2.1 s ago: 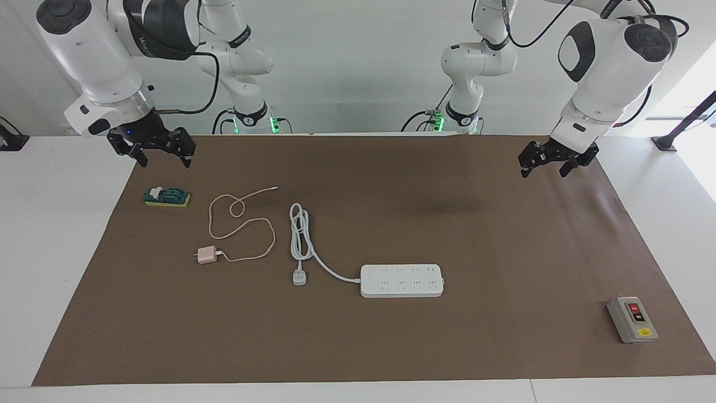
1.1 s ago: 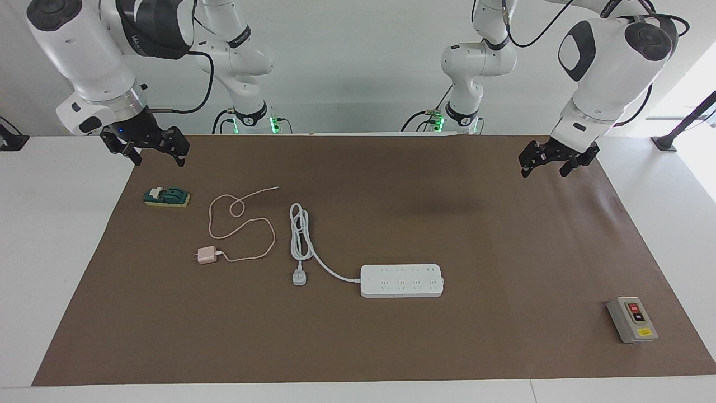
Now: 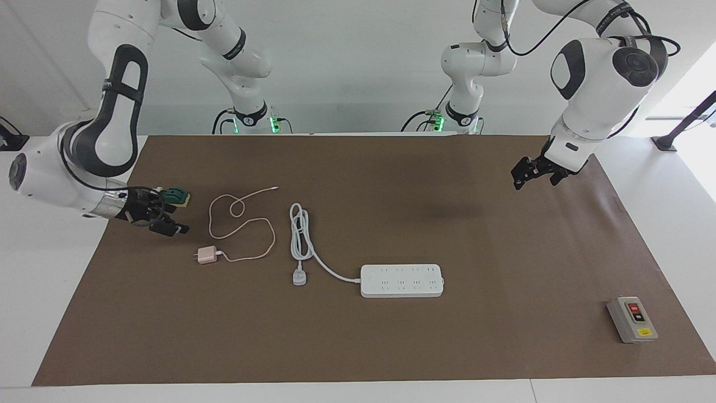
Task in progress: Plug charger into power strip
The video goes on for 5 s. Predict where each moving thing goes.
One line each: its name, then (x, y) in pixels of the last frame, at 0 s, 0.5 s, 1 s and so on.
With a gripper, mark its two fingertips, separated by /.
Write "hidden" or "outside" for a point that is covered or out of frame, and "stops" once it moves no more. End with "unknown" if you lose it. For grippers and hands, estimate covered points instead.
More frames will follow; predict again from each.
pink charger with cable: (207, 255) (207, 255) (207, 255) (207, 255) (207, 255) (210, 255) (244, 249) (302, 236) (363, 220) (402, 209) (416, 208)
robot's left gripper: (519, 186)/(553, 182) (525, 186)/(561, 183) (514, 184)/(551, 187) (483, 182)/(511, 190) (460, 188)/(472, 203) (451, 197)/(449, 211) (441, 194)/(434, 206) (424, 185)/(418, 200) (426, 189)/(421, 207) (421, 198)/(415, 216) (420, 201)/(415, 219)
robot's right gripper: (175, 211)/(187, 230) (192, 226)/(196, 250) (199, 236)/(201, 262) (204, 244)/(205, 269) (209, 249)/(210, 263) (210, 250)/(211, 263) (240, 242)/(241, 257) (304, 231)/(306, 248) (361, 215)/(365, 231) (400, 203)/(403, 218) (409, 201)/(412, 216)

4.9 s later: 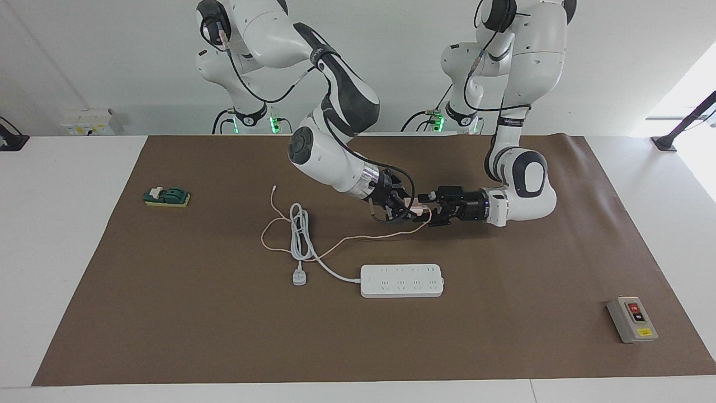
pink charger with cable: (416, 208) (417, 208) (417, 208) (417, 207) (426, 207) (448, 206) (473, 201) (506, 186) (542, 177) (587, 166) (621, 155)
robot's left gripper: (420, 201)/(415, 219) (420, 201)/(415, 219) (418, 202)/(413, 218) (413, 206)/(411, 212) (414, 203)/(412, 209) (446, 204)/(447, 208) (472, 199)/(477, 201) (504, 184)/(512, 184) (529, 175)/(538, 175) (565, 169)/(576, 169) (626, 147)/(637, 146)
robot's right gripper: (409, 200)/(413, 216) (411, 200)/(414, 216) (411, 200)/(414, 216) (409, 202)/(412, 217) (406, 195)/(411, 223) (390, 202)/(392, 233) (311, 217)/(304, 251) (244, 205)/(246, 236) (204, 193)/(226, 210) (163, 177)/(200, 180) (145, 143)/(187, 142)

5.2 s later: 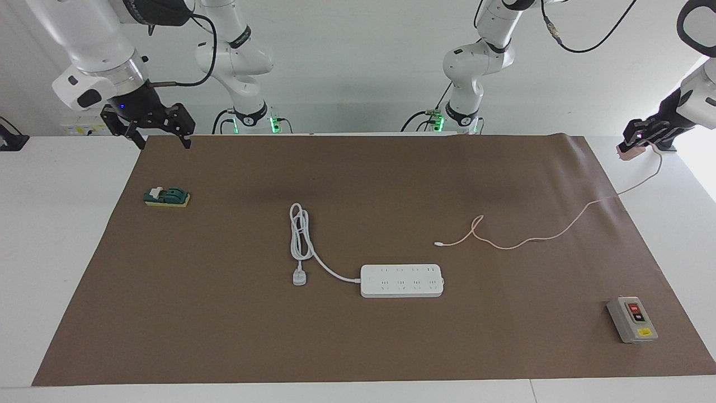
pink charger with cable: (631, 151) (559, 184) (474, 226) (450, 241) (442, 251) (434, 262) stops
robot's left gripper: (621, 149)/(631, 147) (530, 201)/(537, 194) (464, 236)/(466, 226) (442, 259)/(440, 248) (438, 264)/(437, 253) (436, 268)/(435, 258) stops

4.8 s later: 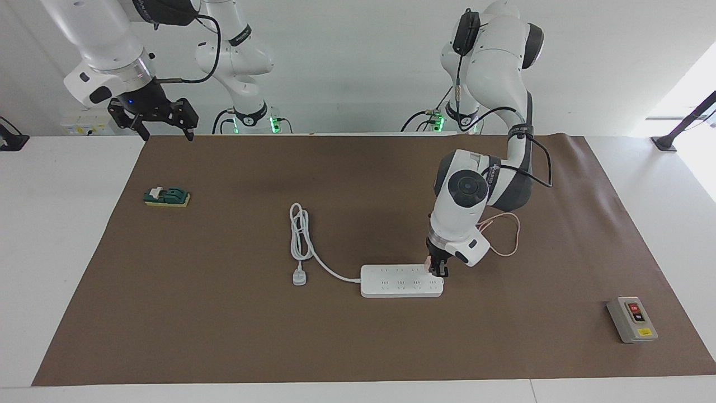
robot's left gripper: (434, 270)/(433, 260) (434, 273)/(432, 262) (434, 274)/(432, 262) (455, 278)/(449, 248) (487, 263)/(488, 232) (542, 239)/(556, 213) (568, 184)/(597, 171) (548, 164)/(580, 155) (533, 165)/(569, 162) (525, 174)/(560, 172) (521, 172)/(555, 169)

